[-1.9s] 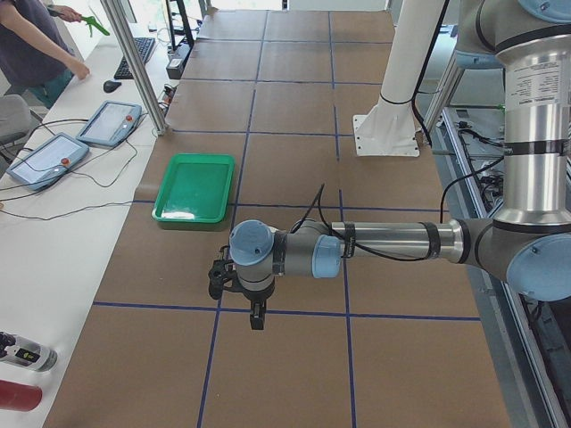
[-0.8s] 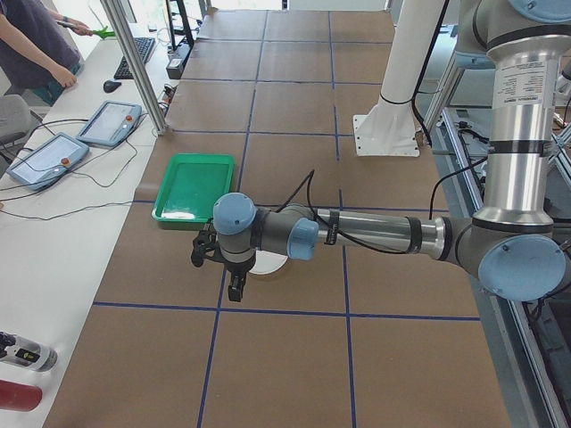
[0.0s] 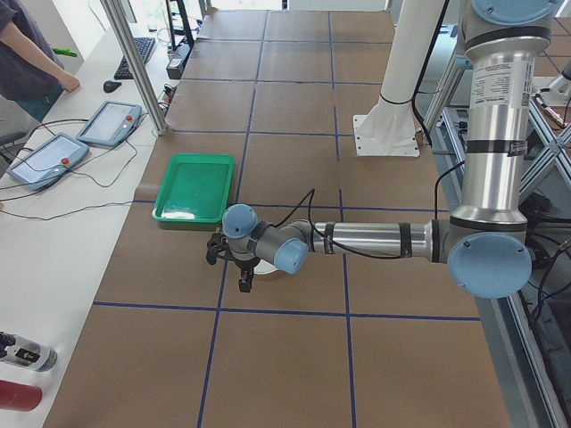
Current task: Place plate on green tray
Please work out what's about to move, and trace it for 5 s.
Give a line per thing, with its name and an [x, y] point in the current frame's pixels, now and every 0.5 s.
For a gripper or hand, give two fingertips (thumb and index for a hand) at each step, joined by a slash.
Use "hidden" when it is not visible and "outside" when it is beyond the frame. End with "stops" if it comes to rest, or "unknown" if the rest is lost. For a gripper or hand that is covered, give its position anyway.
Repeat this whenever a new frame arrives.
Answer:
white plate with yellow cutlery: [262, 250] [262, 250] [262, 250] [263, 248] [263, 243] [264, 237] [267, 218] [247, 199] [228, 184] [217, 183] [206, 182]
human hand on the left: [79, 84]/[73, 90] [83, 69]/[78, 75] [87, 60]/[81, 65] outside outside [23, 20]/[21, 26] [29, 19]/[28, 25] [48, 11]/[46, 16] [63, 4]/[62, 9] outside outside
human hand on the right: outside outside outside [89, 35]/[88, 40] [91, 22]/[92, 27] [94, 9]/[96, 14] outside outside outside outside outside
robot's left gripper: [249, 286]/[254, 260] [252, 291]/[257, 265] [255, 288]/[260, 263] [258, 282]/[261, 266] [260, 272]/[260, 271] [260, 259]/[261, 259] [264, 243]/[264, 242] [249, 221]/[249, 221] [225, 206]/[224, 205] [210, 202]/[210, 202] [206, 199]/[206, 199]

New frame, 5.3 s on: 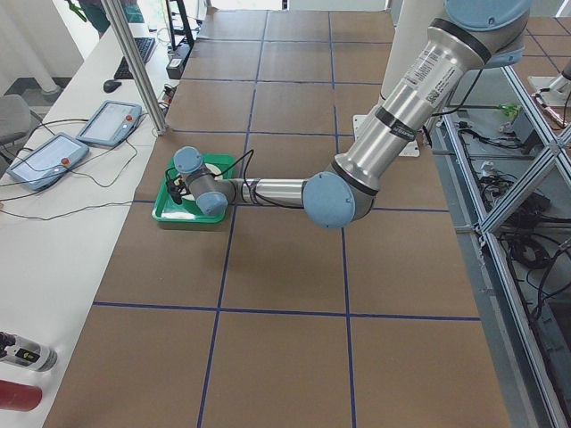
human hand on the left: outside outside [74, 3]/[72, 6] outside outside outside outside outside [94, 4]/[91, 9] [84, 3]/[82, 9] [75, 3]/[73, 8]
robot's left gripper: [207, 199]/[207, 198] [208, 198]/[208, 198] [211, 205]/[206, 192] [208, 206]/[200, 185] [213, 202]/[207, 178] [218, 220]/[217, 193] [202, 245]/[211, 217] [220, 295]/[233, 266] [254, 326]/[261, 294] [263, 318]/[267, 286] [259, 317]/[264, 284]

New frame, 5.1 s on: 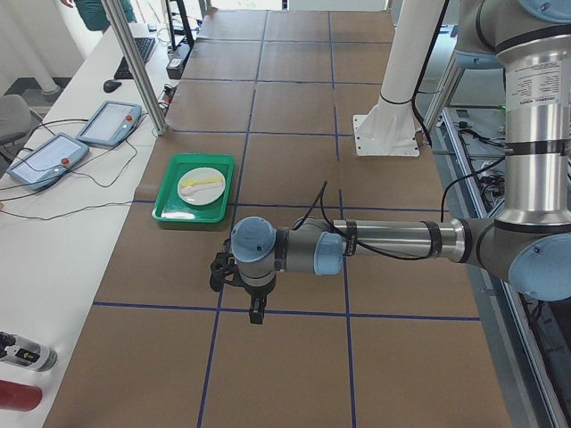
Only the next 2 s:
human hand on the left: [72, 3]/[70, 8] [58, 12]/[57, 18] [47, 22]/[46, 30] [41, 34]/[40, 43] [36, 46]/[33, 57]
human hand on the right: outside outside [116, 7]/[119, 11] [106, 16]/[109, 20] [95, 25]/[99, 30]
robot's left gripper: [257, 319]/[263, 286] [261, 326]/[265, 292] [266, 330]/[269, 295] stops

